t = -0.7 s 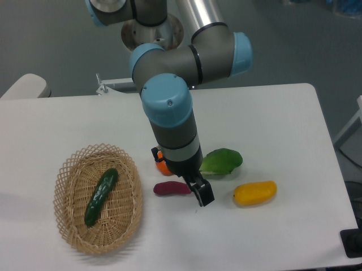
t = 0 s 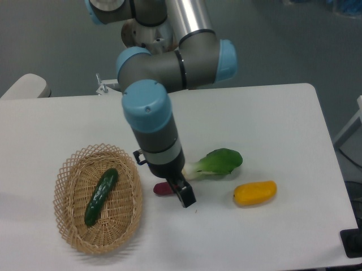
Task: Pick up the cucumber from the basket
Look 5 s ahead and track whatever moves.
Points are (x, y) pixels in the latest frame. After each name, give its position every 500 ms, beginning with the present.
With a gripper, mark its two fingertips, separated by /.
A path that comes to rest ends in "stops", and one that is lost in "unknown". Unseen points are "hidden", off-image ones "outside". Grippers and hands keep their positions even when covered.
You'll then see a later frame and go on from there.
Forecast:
dark green cucumber: (100, 196) (100, 196) (100, 196) (100, 196) (100, 196) (100, 196) (98, 196) (95, 200) (111, 212) (162, 213) (198, 207)
gripper: (187, 204)/(169, 176) (149, 204)/(124, 185) (136, 195)/(109, 180) (123, 200)/(96, 188) (114, 198)/(88, 186) (111, 198)/(89, 187) (104, 195)/(97, 192) (101, 198)/(94, 194) (106, 212)/(99, 207) (170, 216)/(162, 210) (214, 206)/(207, 200)

